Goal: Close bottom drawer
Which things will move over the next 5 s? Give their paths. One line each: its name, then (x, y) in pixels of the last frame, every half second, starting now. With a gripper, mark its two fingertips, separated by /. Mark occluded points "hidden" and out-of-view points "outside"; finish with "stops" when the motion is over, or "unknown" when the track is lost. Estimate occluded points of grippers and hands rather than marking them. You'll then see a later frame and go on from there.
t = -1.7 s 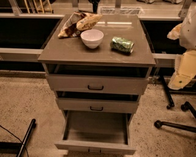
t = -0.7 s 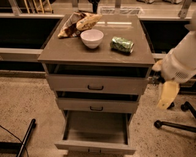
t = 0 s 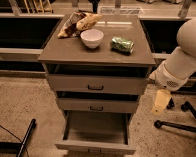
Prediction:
white robot gripper with yellow fingers: (149, 77)/(155, 113) (149, 94)/(148, 131) (146, 100)/(143, 136) (139, 104)/(136, 138) (126, 115)/(122, 146) (117, 116)/(113, 146) (118, 120)/(115, 150) (117, 125)/(117, 154) (116, 131)/(117, 151) (115, 138)/(116, 144) (114, 149)/(115, 151)

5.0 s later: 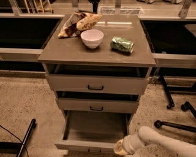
gray drawer with black handle: (96, 133) (96, 133) (96, 133) (96, 133) (96, 133) (96, 132) (96, 132) (96, 132) (96, 132) (96, 130) (96, 129)
white robot gripper with yellow fingers: (114, 149)/(115, 151) (112, 155)/(113, 155) (111, 156)/(112, 156) (111, 156)/(112, 156) (109, 156)/(109, 156) (111, 150)/(112, 156) (110, 149)/(111, 156) (108, 150)/(109, 156) (106, 152)/(106, 155) (106, 149)/(106, 152) (106, 144)/(107, 156)

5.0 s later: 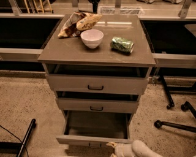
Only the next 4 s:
gray drawer with black handle: (96, 129) (96, 126) (96, 125) (96, 125) (97, 124) (97, 123) (97, 121) stops
white robot gripper with yellow fingers: (106, 144)/(107, 156) (109, 139)/(110, 156) (107, 140)/(108, 156) (105, 142)/(105, 148) (104, 139)/(104, 145) (105, 133)/(103, 146) (108, 128)/(103, 147) (109, 124)/(103, 148) (108, 122)/(102, 146)

